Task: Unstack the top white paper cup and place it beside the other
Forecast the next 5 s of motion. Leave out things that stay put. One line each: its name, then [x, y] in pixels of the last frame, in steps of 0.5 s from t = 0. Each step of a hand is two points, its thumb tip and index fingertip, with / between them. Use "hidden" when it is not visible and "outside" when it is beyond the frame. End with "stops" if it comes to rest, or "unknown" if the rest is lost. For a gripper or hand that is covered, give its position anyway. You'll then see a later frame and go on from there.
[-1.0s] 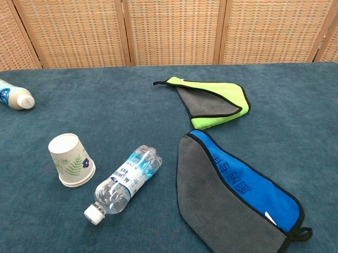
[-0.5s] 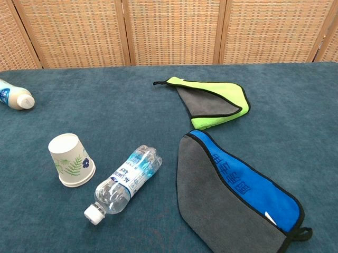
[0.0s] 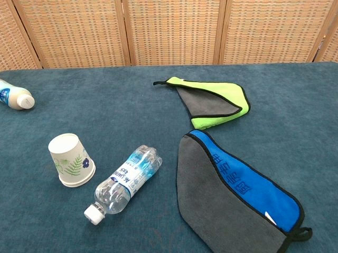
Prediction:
white paper cup with fern print: [71, 159] [71, 159] [71, 159] [71, 159] [71, 159] [71, 159] [71, 159] [71, 159] [71, 159] [70, 157] [68, 140]
white paper cup with flower print: [72, 162] [72, 162] [72, 162] [72, 162] [72, 162] [72, 162] [72, 162] [72, 162] [72, 162] [72, 161] [75, 155]
robot hand: outside [0, 100]/[16, 65] [17, 133]/[48, 99] [42, 147]/[70, 116] [46, 153]/[71, 125] [48, 157]/[72, 129] [51, 156]/[72, 132] [52, 156]/[72, 133] [52, 157]/[70, 134] [52, 154]/[68, 133] [49, 137]/[65, 114]

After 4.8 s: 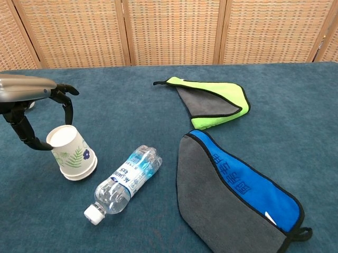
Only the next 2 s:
white paper cup with fern print: [70, 151] [65, 124] [30, 80] [15, 120] [34, 147]
robot hand: [53, 148]/[69, 125] [44, 121]/[59, 98] [3, 72]/[20, 50] [0, 115]/[6, 94] [11, 142]/[31, 120]

